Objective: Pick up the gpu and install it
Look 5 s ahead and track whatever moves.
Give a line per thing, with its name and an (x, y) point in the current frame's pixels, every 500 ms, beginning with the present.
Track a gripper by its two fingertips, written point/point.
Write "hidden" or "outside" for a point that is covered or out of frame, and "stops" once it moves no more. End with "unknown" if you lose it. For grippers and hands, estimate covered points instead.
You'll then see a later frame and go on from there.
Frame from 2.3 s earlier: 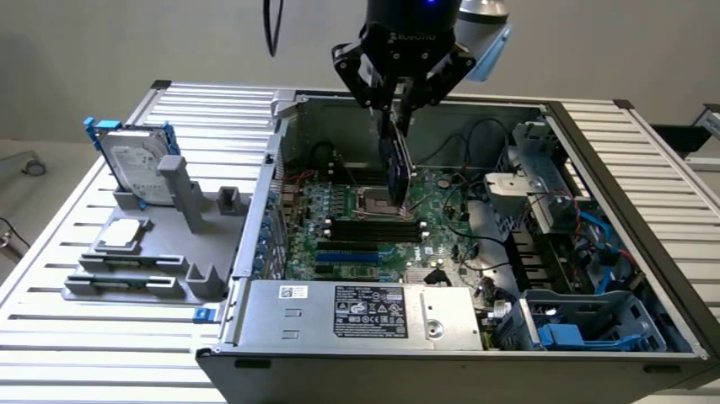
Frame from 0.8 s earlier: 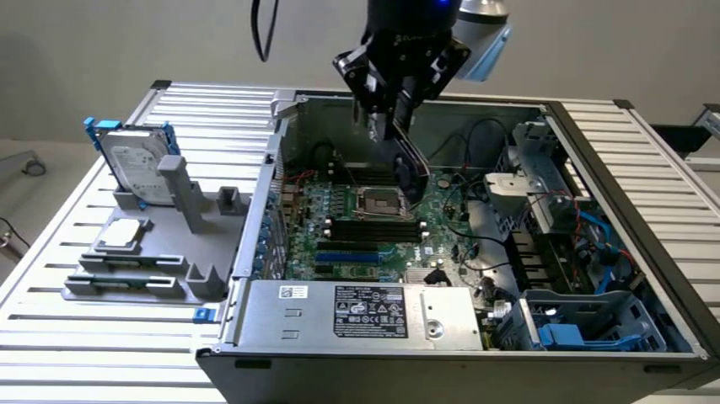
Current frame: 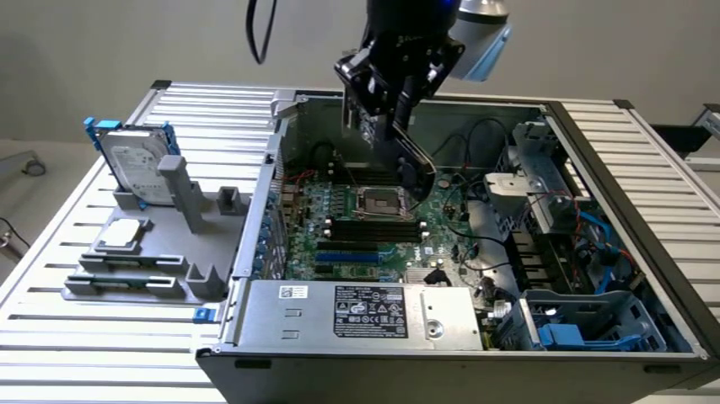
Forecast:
graphics card with black cooler: (393, 148) (391, 148) (390, 147) (388, 146) (386, 145) (384, 145) (382, 145) (380, 145) stops

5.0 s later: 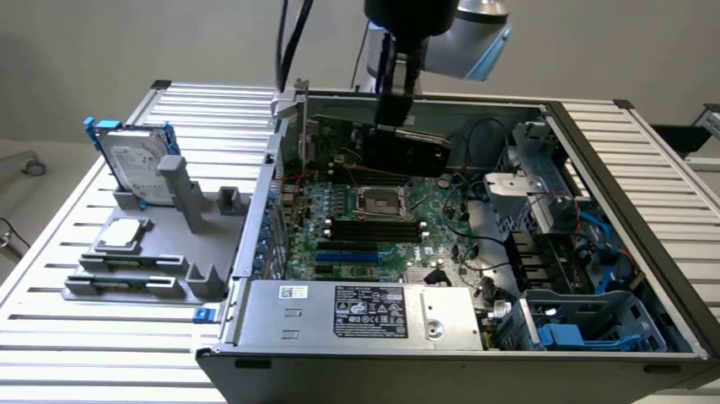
graphics card with black cooler: (376, 146) (371, 151) (367, 156) (362, 162) (361, 170) (359, 178) (357, 185) (355, 192) (354, 198) (352, 203) (350, 208)
gripper: (382, 132)/(381, 141) (380, 135)/(381, 145) (378, 142)/(380, 151) (366, 148)/(368, 158) (365, 157)/(367, 167) (363, 165)/(365, 175) (361, 172)/(363, 182) (359, 179)/(360, 189) (358, 185)/(360, 195) (357, 190)/(358, 200) (355, 195)/(356, 206)

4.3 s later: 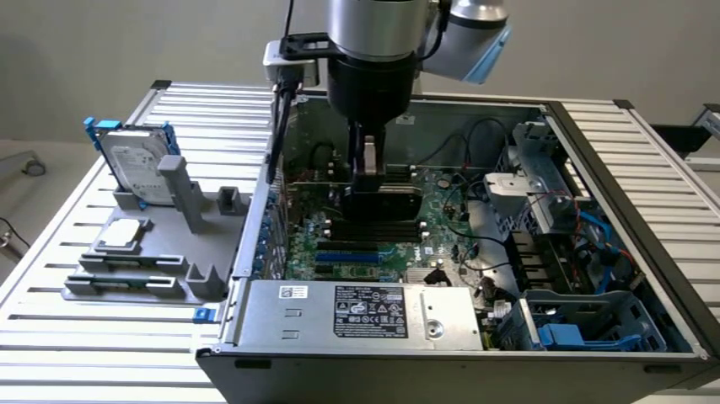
graphics card with black cooler: (353, 201) (351, 206) (349, 211) (347, 216) (345, 220) (343, 224) (342, 227) stops
gripper: (358, 188)/(359, 198) (356, 193)/(357, 204) (354, 198)/(355, 209) (352, 203)/(353, 214) (350, 208)/(350, 218) (348, 213)/(348, 223) stops

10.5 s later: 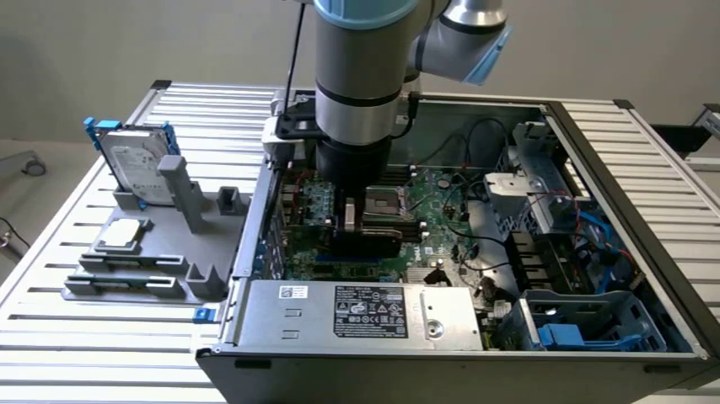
gripper: (345, 230)/(346, 240) (345, 229)/(345, 239) (345, 230)/(345, 240) (344, 231)/(345, 241) (344, 231)/(345, 242) (344, 226)/(345, 246) (344, 221)/(345, 243) (344, 214)/(345, 236) (344, 203)/(346, 225) (344, 200)/(345, 216) (345, 206)/(345, 208)

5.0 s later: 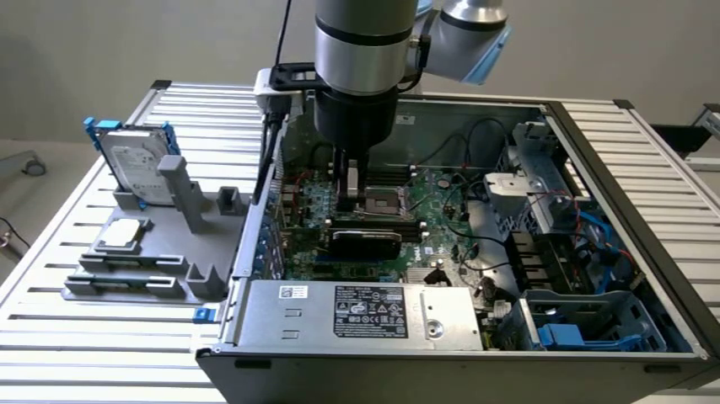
gripper: (345, 206)/(345, 208) (345, 205)/(345, 206) (345, 204)/(345, 205) (344, 206)/(344, 206) (344, 211)/(344, 211) (344, 216)/(344, 216) (344, 220)/(344, 221) (344, 224)/(344, 224) stops

